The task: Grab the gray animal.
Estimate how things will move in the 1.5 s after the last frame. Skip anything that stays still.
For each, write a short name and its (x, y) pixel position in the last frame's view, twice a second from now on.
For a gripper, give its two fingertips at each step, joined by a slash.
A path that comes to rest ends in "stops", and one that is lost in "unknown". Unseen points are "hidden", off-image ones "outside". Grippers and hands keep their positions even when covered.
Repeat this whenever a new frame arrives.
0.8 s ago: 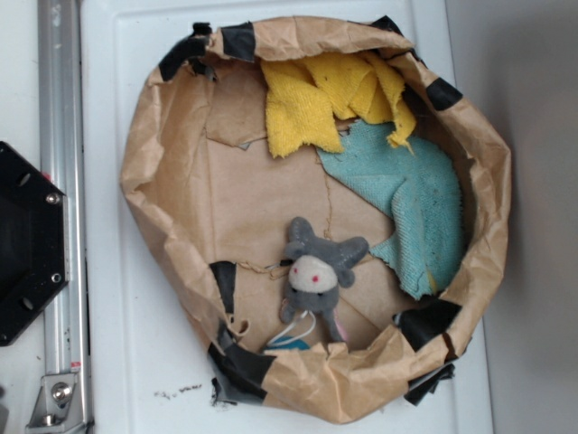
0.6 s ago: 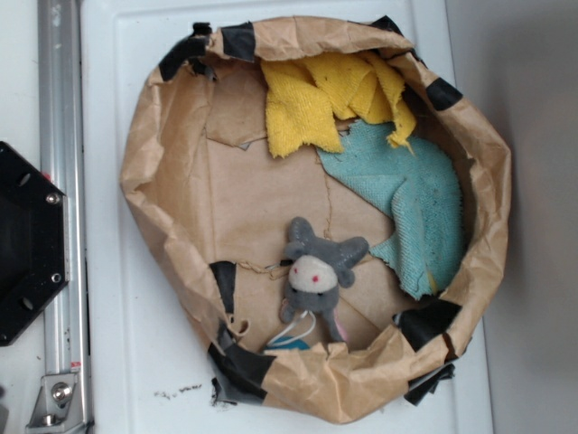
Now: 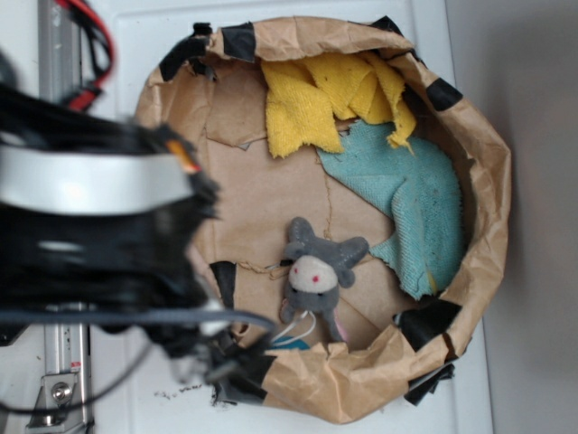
gray plush animal: (319, 271) (319, 271) (313, 270) (300, 273)
robot's right gripper: (120, 202)/(176, 309) (245, 239)/(332, 299) (287, 251)/(356, 300) (281, 272)/(327, 313)

